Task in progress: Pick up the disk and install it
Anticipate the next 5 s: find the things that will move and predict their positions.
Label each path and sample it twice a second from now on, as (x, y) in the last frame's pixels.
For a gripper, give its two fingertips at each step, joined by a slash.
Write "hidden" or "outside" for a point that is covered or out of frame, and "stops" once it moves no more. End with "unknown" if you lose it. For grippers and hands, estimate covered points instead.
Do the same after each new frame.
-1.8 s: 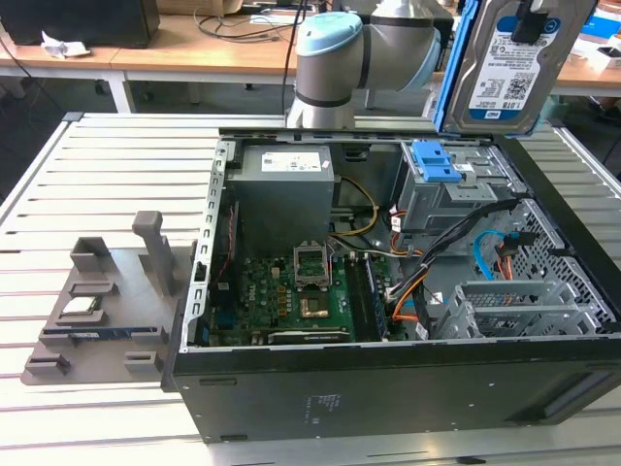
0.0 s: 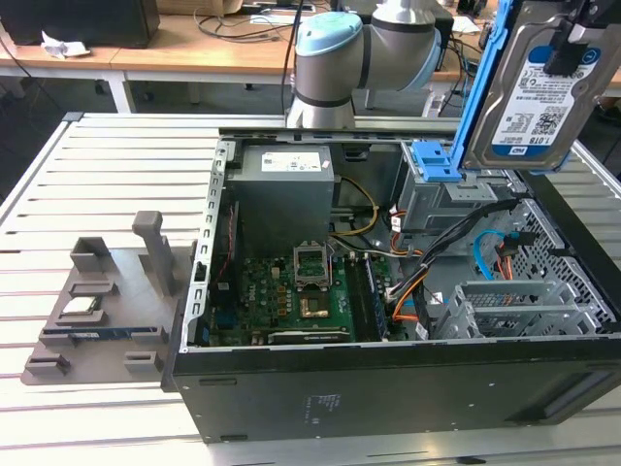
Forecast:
hard disk in blue caddy: (536, 80) (540, 86) (545, 93) (550, 99) (555, 106) (560, 112) (565, 118) (570, 125) (569, 127) (570, 134) (573, 149)
black two-finger gripper: (559, 74)/(555, 66) (566, 81)/(562, 73) (574, 87)/(569, 80) (581, 94)/(576, 86) (588, 101)/(583, 93) (595, 108)/(590, 100) (601, 114)/(596, 106) (608, 122)/(602, 115) (609, 127)/(603, 119) (610, 135)/(604, 128) (613, 151)/(608, 143)

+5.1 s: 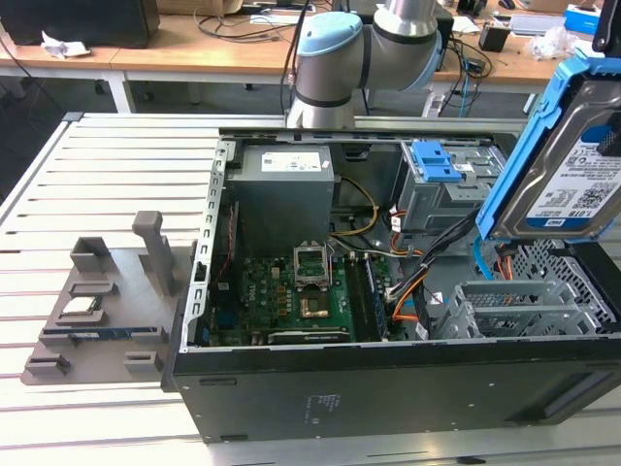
hard disk in blue caddy: (573, 151) (571, 160) (569, 169) (567, 178) (565, 186) (562, 192) (558, 198) (556, 203) (553, 207) (550, 213) (550, 218)
black two-finger gripper: (614, 154)/(608, 147) (612, 164)/(606, 156) (609, 173)/(604, 165) (606, 182)/(601, 174) (604, 191)/(599, 183) (601, 197)/(596, 189) (598, 204)/(593, 196) (595, 210)/(590, 202) (592, 215)/(587, 207) (589, 219)/(584, 212) (588, 225)/(584, 218)

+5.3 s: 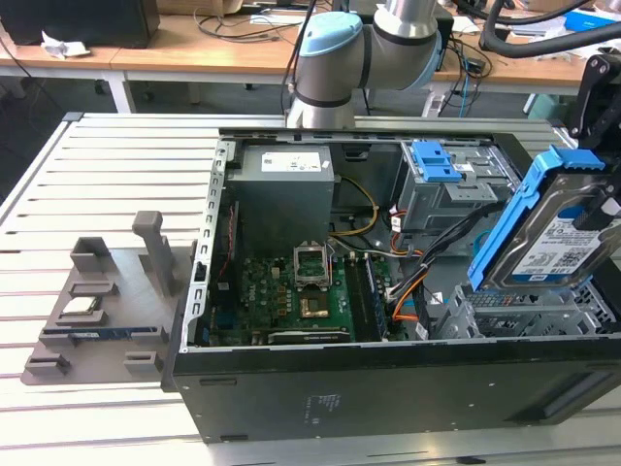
hard disk in blue caddy: (549, 221) (549, 221) (549, 221) (549, 221) (548, 225) (546, 232) (542, 238) (539, 243) (535, 248) (532, 253) (530, 257)
black two-finger gripper: (588, 229)/(583, 221) (588, 229)/(583, 221) (588, 229)/(583, 221) (588, 230)/(583, 222) (587, 234)/(582, 226) (585, 240)/(580, 232) (580, 244)/(575, 237) (575, 249)/(571, 241) (570, 253)/(566, 246) (566, 258)/(562, 250) (562, 262)/(558, 254)

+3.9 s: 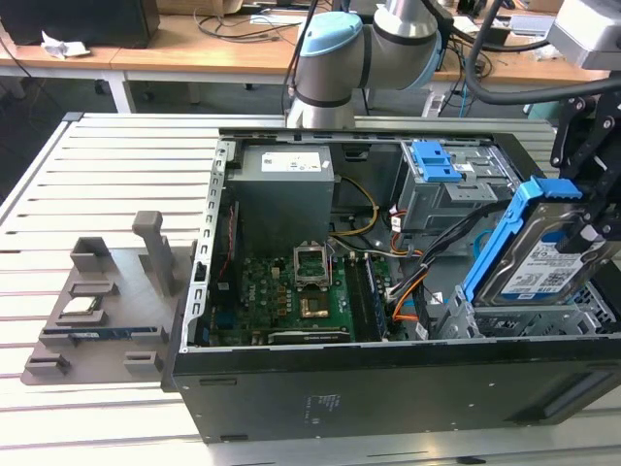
hard disk in blue caddy: (536, 248) (533, 252) (530, 256) (528, 260) (525, 264) (523, 269) (520, 273) (511, 299) (505, 317) stops
black two-finger gripper: (571, 252)/(567, 245) (567, 257)/(563, 249) (563, 261)/(559, 253) (559, 266)/(555, 258) (556, 270)/(552, 262) (552, 274)/(548, 267) (549, 279)/(545, 271) (551, 282)/(538, 256) (549, 278)/(534, 251) (543, 269)/(537, 259) (543, 261)/(537, 252)

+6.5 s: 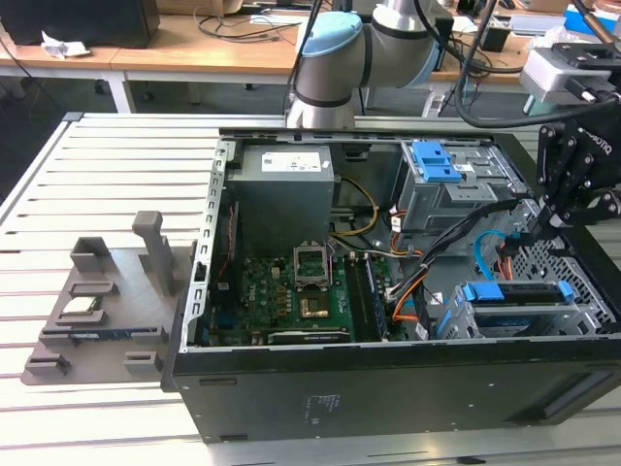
black power connector with orange wires: (507, 248) (507, 248) (507, 248) (507, 248) (507, 248) (507, 248) (507, 248) (507, 248) (514, 251) (530, 258) (536, 270)
black two-finger gripper: (541, 238)/(537, 231) (539, 238)/(533, 229) (537, 238)/(529, 227) (535, 239)/(526, 225) (533, 239)/(522, 222) (528, 242)/(519, 229) (522, 245)/(516, 236) (517, 248)/(512, 243) (522, 252)/(518, 247) (536, 264)/(531, 258) (542, 277)/(537, 270)

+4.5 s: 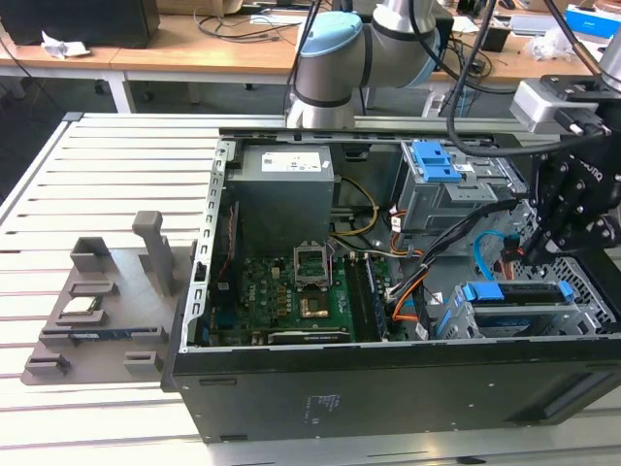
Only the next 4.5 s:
black power connector with orange wires: (530, 258) (536, 270) (540, 278) (540, 279) (540, 281) stops
black two-finger gripper: (536, 264)/(531, 258) (542, 277)/(537, 270) (545, 285)/(540, 278) (545, 286)/(540, 279) (544, 288)/(539, 281) (542, 290)/(537, 283) (540, 292)/(535, 285) (547, 281)/(541, 274) (556, 267)/(550, 260) (565, 255)/(559, 248)

